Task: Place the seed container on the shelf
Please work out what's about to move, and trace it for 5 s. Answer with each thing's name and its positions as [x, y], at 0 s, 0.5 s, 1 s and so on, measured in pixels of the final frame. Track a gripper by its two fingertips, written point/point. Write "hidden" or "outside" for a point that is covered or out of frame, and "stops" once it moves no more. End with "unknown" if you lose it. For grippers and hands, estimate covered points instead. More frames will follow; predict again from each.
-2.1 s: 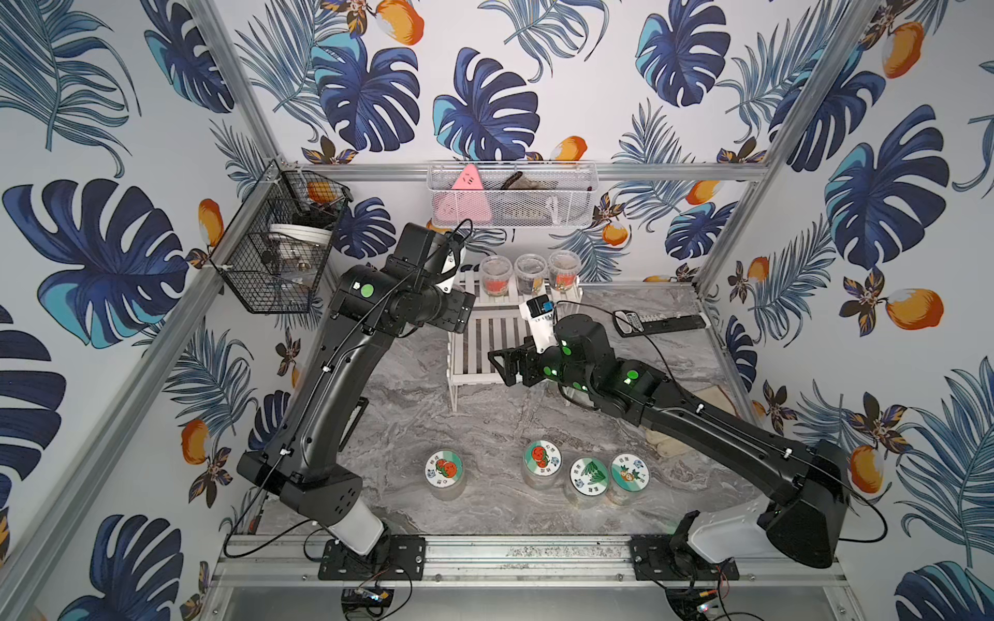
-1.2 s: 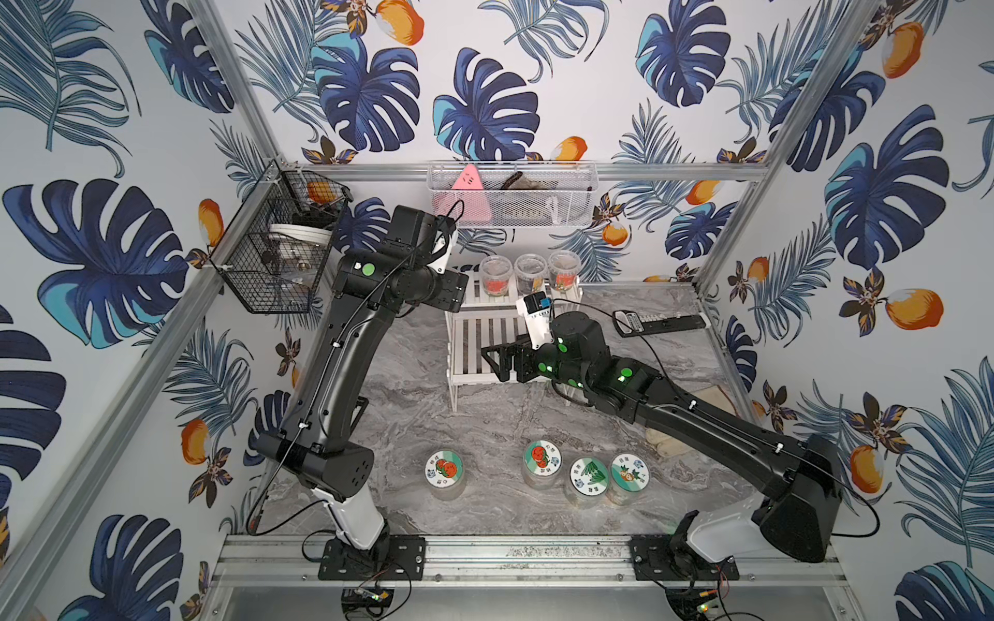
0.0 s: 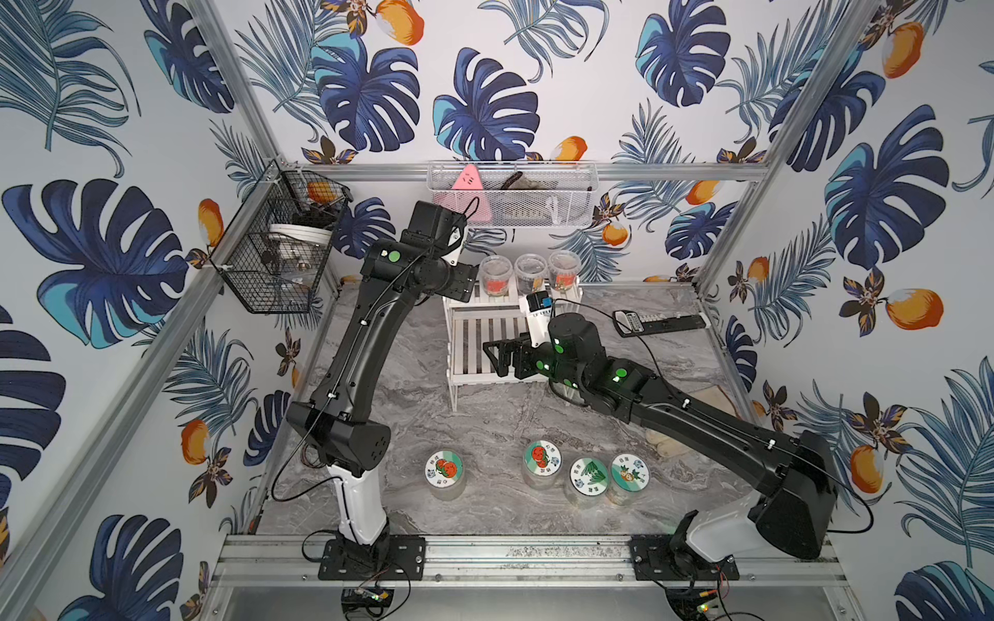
robot's left gripper: [438, 274]/[470, 284] [439, 271]/[471, 281] [438, 270]/[474, 281] [435, 267]/[475, 279] [432, 271]/[469, 281] [437, 273]/[469, 282] [440, 275]/[470, 283] [442, 277]/[471, 284] [441, 276]/[470, 283] [439, 275]/[470, 284] [430, 293]/[465, 303]
robot's right gripper: [484, 346]/[519, 337] [488, 333]/[525, 326] [487, 332]/[524, 325] [484, 334]/[521, 326] [485, 336]/[521, 328] [486, 337]/[523, 329] [487, 336]/[524, 329] [487, 336]/[524, 329] [488, 337]/[524, 329] [490, 339]/[527, 331] [520, 364]/[557, 352]

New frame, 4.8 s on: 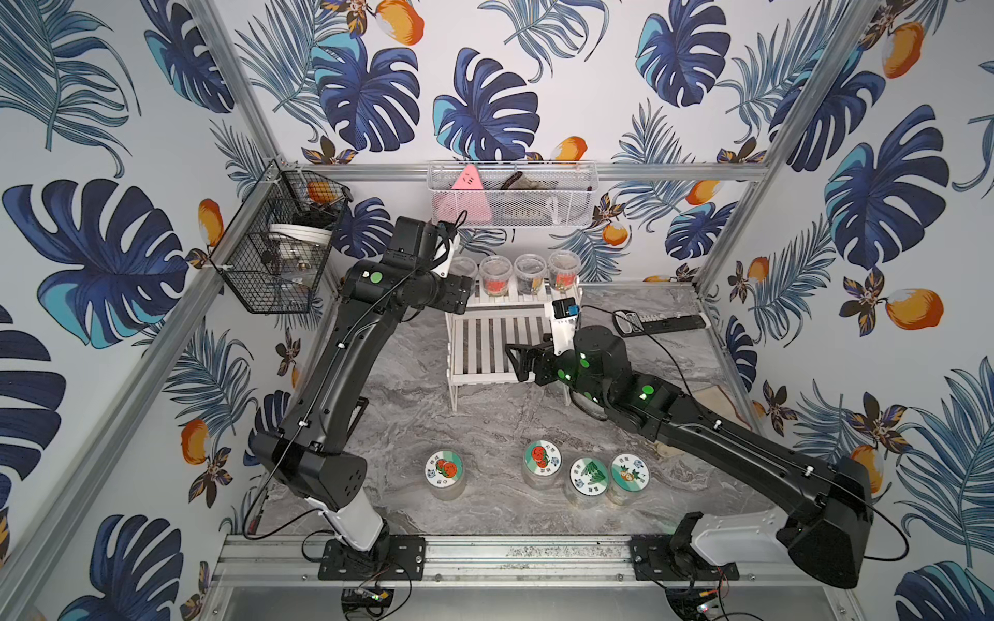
seed jar with tomato lid: [444, 474] [444, 474] [444, 474] [444, 474] hidden [447, 477] [452, 486] [454, 494] stops
robot's left gripper: [434, 284]/[469, 293] [427, 331]/[463, 339] [467, 421]/[505, 437] [516, 437]/[553, 463] [441, 444]/[486, 456] [412, 462]/[458, 467] [429, 458]/[473, 464] [428, 460]/[472, 466] [422, 479]/[468, 488] stops
robot's right gripper: [506, 347]/[544, 337] [541, 387]/[578, 376] [589, 413]/[631, 421] [626, 454]/[673, 474] [569, 449]/[606, 452] [522, 465]/[549, 447] stops

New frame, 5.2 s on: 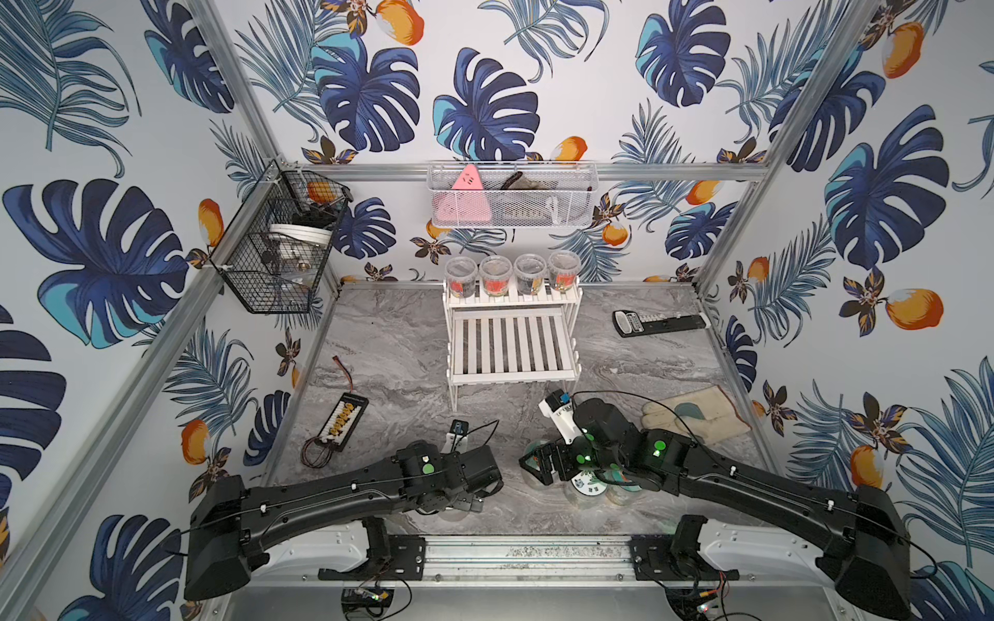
seed jar with tomato lid: [453, 497] [453, 497] hidden hidden [481, 421] [475, 421] [474, 422] [474, 424] [475, 424] [477, 418] [478, 390]
robot's left gripper: [431, 479]/[475, 489] [428, 484]/[472, 494] [449, 465]/[490, 475] [456, 406]/[498, 418] [461, 396]/[503, 411] [456, 396]/[498, 411] [454, 397]/[496, 412] [457, 401]/[499, 416] [457, 401]/[499, 415] [457, 396]/[503, 412] [430, 374]/[478, 382]
robot's right gripper: [520, 463]/[550, 447] [520, 463]/[549, 446] [530, 456]/[560, 438] [515, 459]/[536, 425] [484, 450]/[506, 405] [472, 443]/[497, 402] [467, 444]/[490, 402] [467, 443]/[489, 399] [467, 434]/[486, 399] [468, 427]/[488, 394] [479, 397]/[502, 374]

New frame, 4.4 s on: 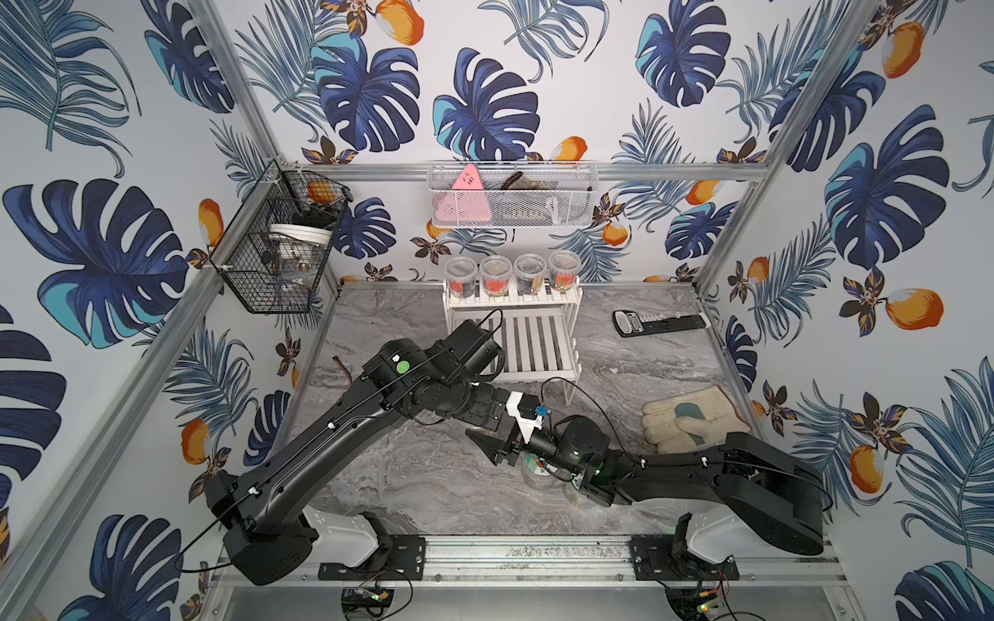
seed jar with tomato lid: [477, 424] [478, 396] [479, 368] [479, 351] [478, 352] [478, 352] [478, 349] [477, 338] [473, 329] stops
robot's left gripper: [457, 398]/[502, 413] [440, 377]/[488, 388] [399, 384]/[445, 377] [401, 395]/[441, 382] [409, 398]/[448, 387] [416, 396]/[454, 385] [419, 391]/[454, 378] [408, 387]/[444, 372] stops
robot's right gripper: [467, 430]/[486, 396] [477, 403]/[499, 378] [473, 376]/[497, 356] [464, 363]/[489, 345] [464, 371]/[492, 349] [485, 375]/[510, 361] [479, 370]/[501, 360] [477, 356]/[497, 349] [472, 346]/[491, 339] stops

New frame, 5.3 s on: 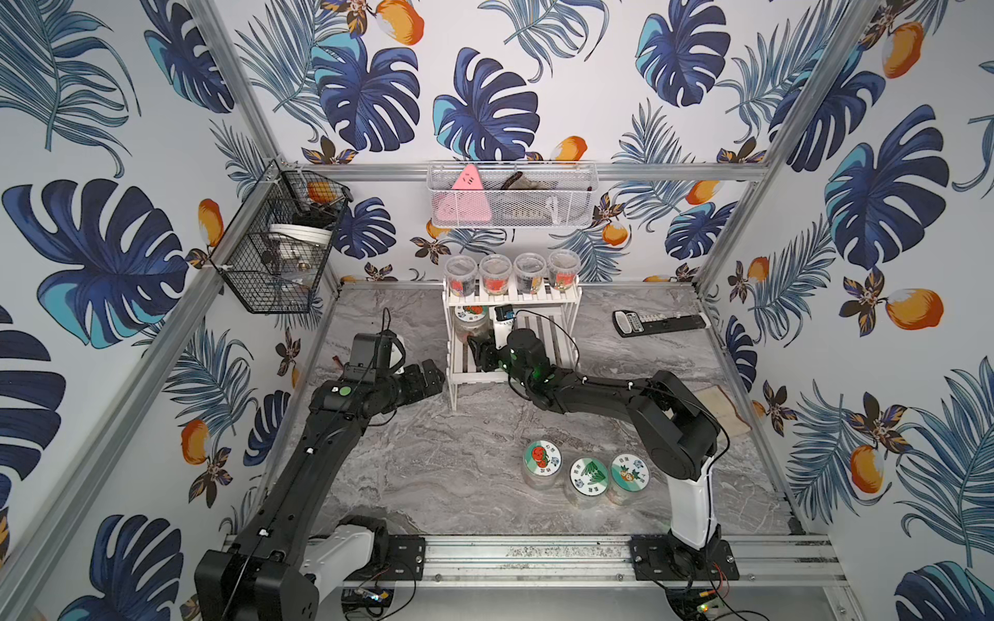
robot's left gripper: [408, 391]/[444, 377] [409, 392]/[445, 378] [412, 394]/[447, 381] [431, 411]/[463, 403] [477, 441]/[513, 451] [520, 444]/[556, 471] [526, 442]/[561, 470] [527, 444]/[561, 473] [526, 445]/[561, 474] [518, 441]/[552, 465] [471, 414]/[513, 425]
robot's right gripper: [468, 338]/[489, 332] [467, 339]/[487, 333] [473, 342]/[498, 334] [503, 392]/[529, 375] [554, 428]/[586, 415] [578, 427]/[616, 425] [573, 436]/[609, 432] [574, 439]/[610, 436] [574, 440]/[610, 437] [574, 433]/[610, 430] [559, 429]/[586, 414]

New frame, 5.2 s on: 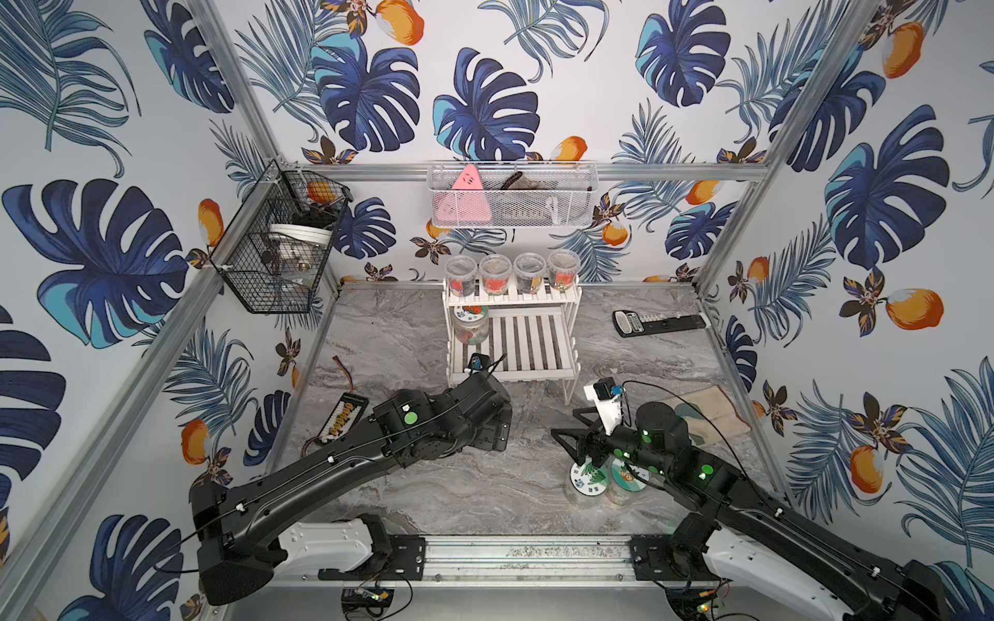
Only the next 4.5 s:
robot's right gripper: [551, 433]/[572, 414] [526, 457]/[546, 425] [493, 459]/[514, 419] [476, 439]/[504, 404] [472, 430]/[499, 398] [474, 426]/[502, 395] [471, 426]/[500, 392] [475, 435]/[501, 399] [482, 439]/[505, 402] [483, 435]/[502, 404]

